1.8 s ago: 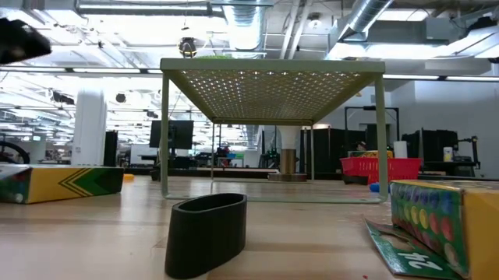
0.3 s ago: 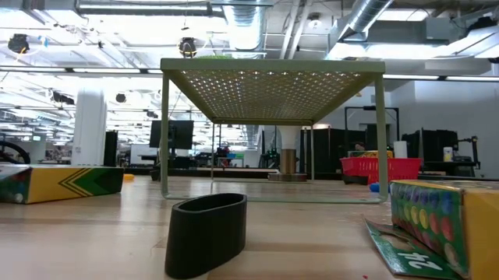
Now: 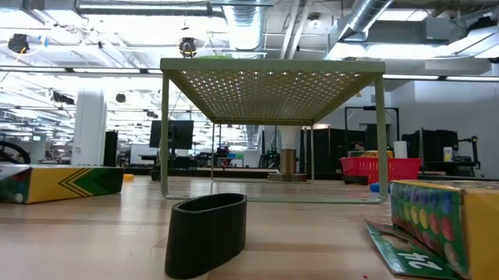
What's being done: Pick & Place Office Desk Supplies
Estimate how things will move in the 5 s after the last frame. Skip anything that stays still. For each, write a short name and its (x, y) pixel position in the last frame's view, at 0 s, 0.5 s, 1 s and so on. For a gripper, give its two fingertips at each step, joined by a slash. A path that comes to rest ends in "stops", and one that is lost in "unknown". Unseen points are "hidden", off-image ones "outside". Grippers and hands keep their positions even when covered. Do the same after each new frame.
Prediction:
yellow and green Crayola box: (53, 184) (53, 184) (53, 184) (53, 184) (59, 183) (49, 157) (41, 60) (103, 2) (115, 2) hidden hidden
robot's left gripper: outside outside outside (4, 152)/outside (15, 159)/outside (7, 135)/(7, 135) (25, 2)/(25, 2) outside outside outside outside

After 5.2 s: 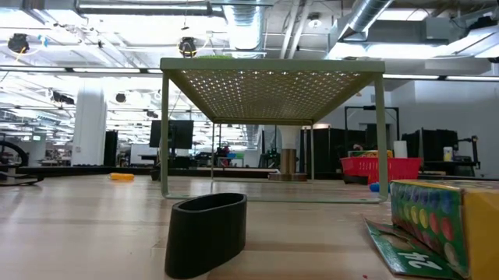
yellow and green Crayola box: hidden hidden hidden hidden hidden hidden hidden (306, 1) (341, 29) (367, 76) (373, 117)
robot's right gripper: outside outside outside outside outside outside outside outside (340, 22)/(338, 31) (370, 71)/(367, 77) (372, 115)/(370, 118)

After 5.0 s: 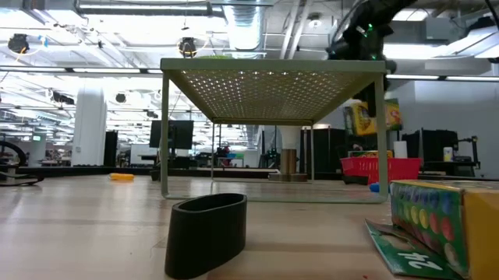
yellow and green Crayola box: (373, 117) (375, 128) (373, 145) (371, 148) (369, 152) (369, 155) (370, 156) (372, 157) stops
robot's right gripper: (372, 115)/(370, 118) (374, 128)/(371, 130) (371, 144)/(368, 145) (376, 152)/(374, 152) (366, 152)/(364, 151) (369, 152)/(367, 151) (370, 152)/(369, 152) (376, 153)/(375, 152) (376, 153)/(374, 151) (374, 142)/(374, 142) (361, 80)/(366, 89)

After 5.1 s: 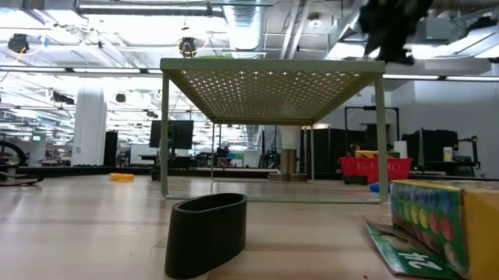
robot's right gripper: (365, 59)/(370, 71) outside/(425, 4) outside outside outside outside outside outside outside outside outside

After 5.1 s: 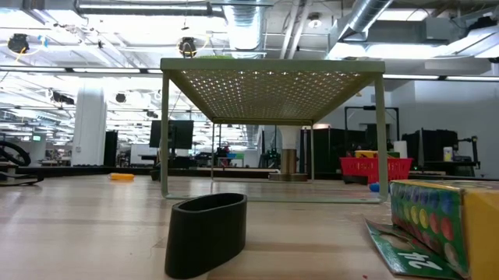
robot's right gripper: outside outside outside outside outside outside/(469, 155) outside outside outside outside outside

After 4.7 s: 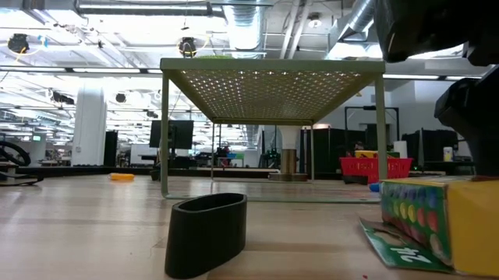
robot's right gripper: outside outside/(482, 116) outside outside outside outside outside outside outside outside outside

